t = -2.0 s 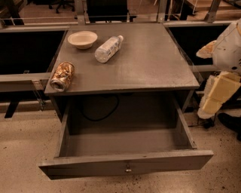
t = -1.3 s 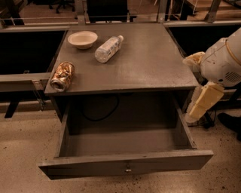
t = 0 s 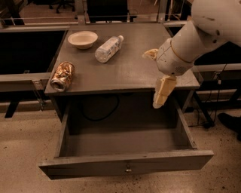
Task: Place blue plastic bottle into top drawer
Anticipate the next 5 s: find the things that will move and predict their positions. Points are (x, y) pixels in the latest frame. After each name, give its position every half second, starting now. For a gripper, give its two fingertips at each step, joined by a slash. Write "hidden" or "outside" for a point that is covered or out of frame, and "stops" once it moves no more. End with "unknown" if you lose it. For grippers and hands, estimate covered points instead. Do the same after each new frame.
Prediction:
robot gripper with yellow fingers: (143, 56)/(156, 107) (132, 47)/(155, 92) (122, 38)/(154, 77) (112, 35)/(151, 69) (104, 43)/(143, 75) (99, 47)/(138, 77) (97, 44)/(136, 71) (94, 39)/(133, 63) (91, 37)/(128, 59) (88, 39)/(122, 58) (90, 43)/(117, 57)

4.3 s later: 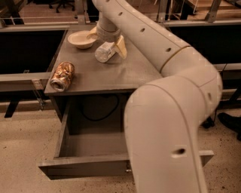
clear plastic bottle with blue label: (108, 49) (107, 49) (106, 49) (106, 49) (106, 49) (105, 43) (98, 30) (97, 31) (93, 29) (82, 29) (82, 32)
robot gripper with yellow fingers: (87, 37)/(124, 58) (89, 42)/(118, 57) (91, 46)/(113, 56) (93, 49)/(109, 55) (93, 49)/(109, 55) (91, 42)/(108, 48) (85, 28)/(102, 35) (83, 29)/(101, 35) (80, 28)/(98, 35) (69, 28)/(87, 36) (69, 30)/(88, 38)

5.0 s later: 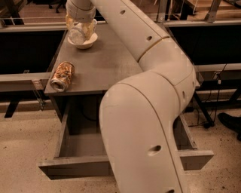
clear plastic bottle with blue label: (82, 32) (87, 25) (117, 22) (145, 28) (151, 42) (157, 55) (156, 54) (154, 46) (149, 23) (141, 35) (136, 48)
robot gripper with yellow fingers: (69, 30)/(88, 38) (75, 23)/(96, 33) (105, 18)/(128, 31) (136, 22)/(158, 37) (145, 35)/(164, 49) (155, 49)/(170, 61) (156, 50)/(170, 61) (155, 44)/(169, 55) (155, 28)/(166, 38) (150, 42)/(159, 47) (146, 57)/(153, 57)

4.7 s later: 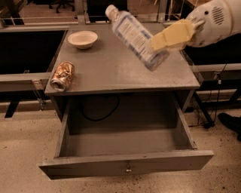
clear plastic bottle with blue label: (138, 39) (135, 52) (131, 66) (125, 79) (117, 96) (119, 99) (123, 109) (126, 120) (127, 128) (127, 136) (127, 140)
robot gripper with yellow fingers: (148, 47)/(156, 49) (145, 62)/(152, 61) (142, 76)/(148, 73) (136, 91)/(141, 84) (129, 111)/(133, 95) (131, 113)/(134, 97) (135, 122)/(136, 106) (139, 132)/(138, 116) (139, 139)/(138, 124) (137, 146)/(137, 131) (137, 150)/(138, 135)

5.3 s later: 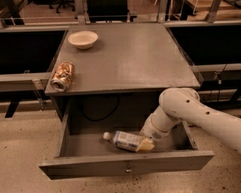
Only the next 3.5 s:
clear plastic bottle with blue label: (127, 141) (127, 145) (126, 146) (127, 141) (135, 126) (145, 127) (163, 145) (162, 143)
gray drawer with metal knob: (126, 136) (126, 139) (127, 143) stops
robot gripper with yellow fingers: (137, 151)/(138, 136) (136, 156)/(139, 133) (136, 152)/(139, 130) (137, 140)/(138, 125) (140, 122)/(141, 110) (145, 113)/(141, 101) (150, 123)/(142, 89) (153, 124)/(143, 87)

